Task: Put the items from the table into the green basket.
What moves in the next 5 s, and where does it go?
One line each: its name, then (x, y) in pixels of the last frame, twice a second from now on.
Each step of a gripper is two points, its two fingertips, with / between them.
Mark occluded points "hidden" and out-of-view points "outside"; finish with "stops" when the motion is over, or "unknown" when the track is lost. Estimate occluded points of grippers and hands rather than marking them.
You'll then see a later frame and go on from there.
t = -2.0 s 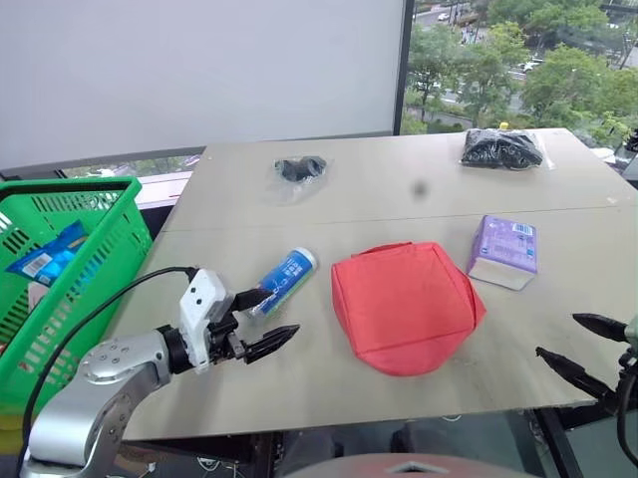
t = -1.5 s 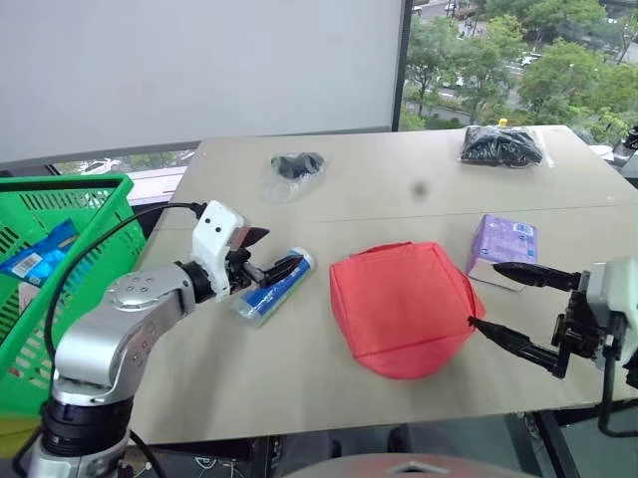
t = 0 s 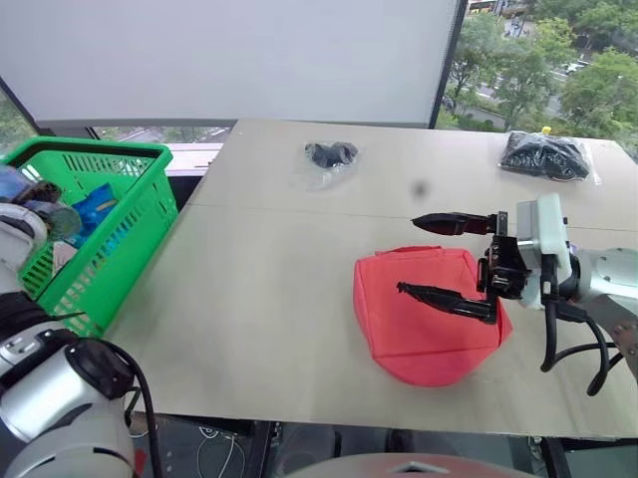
blue and white wrapped roll: (35, 204) hidden (2, 332) hidden hidden (3, 336) hidden hidden hidden hidden hidden
red fabric pouch: (429, 314) (424, 311) (411, 308) (370, 240) (293, 210) (287, 217) (222, 242) (203, 251) (200, 253) (207, 250) (255, 224)
purple tissue pack: hidden (527, 262) (499, 251) (489, 243) (500, 246) (512, 249) (453, 230) (428, 217) (427, 218) (436, 218) (486, 226)
left gripper: (22, 179)/(56, 188) (279, 241)/(293, 241) (363, 288)/(367, 286) (320, 220)/(323, 218) (288, 223)/(295, 222) (325, 252)/(336, 255) (454, 244)/(463, 247) (445, 219)/(451, 222) (446, 200)/(458, 205) (407, 204)/(421, 218) (355, 194)/(378, 214)
right gripper: (411, 221)/(397, 286) (459, 250)/(439, 303) (488, 289)/(464, 343) (486, 280)/(458, 335) (489, 276)/(462, 329) (501, 276)/(474, 326) (587, 277)/(534, 307) (563, 272)/(514, 305) (561, 275)/(511, 308) (549, 257)/(512, 282) (515, 201)/(514, 210)

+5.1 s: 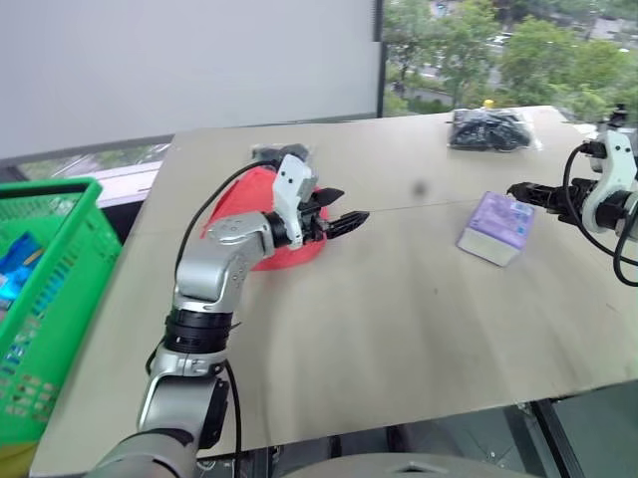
blue and white wrapped roll: hidden hidden hidden hidden (2, 333) (4, 332) (4, 332) (94, 266) hidden hidden hidden
red fabric pouch: (265, 219) (282, 214) (276, 217) (279, 216) (282, 214) (286, 216) (291, 215) (326, 210) (360, 208) (344, 213) (295, 220)
purple tissue pack: (496, 228) (511, 232) (502, 231) (485, 217) (447, 201) (363, 197) (285, 179) (104, 148) (76, 204) hidden hidden
left gripper: (345, 192)/(370, 213) (371, 202)/(392, 232) (380, 218)/(396, 256) (372, 219)/(394, 243) (367, 217)/(390, 224) (358, 204)/(365, 200) (282, 187)/(289, 183) (100, 162)/(111, 159) (28, 155)/(70, 153) (101, 178)/(154, 183) (220, 225)/(258, 242)
right gripper: (508, 190)/(514, 196) (547, 214)/(555, 218) (505, 225)/(536, 241) (485, 224)/(504, 234) (455, 216)/(460, 219) (389, 209)/(391, 216) (406, 188)/(386, 230) (386, 190)/(375, 259) (386, 176)/(373, 245) (440, 193)/(416, 249) (516, 235)/(482, 275)

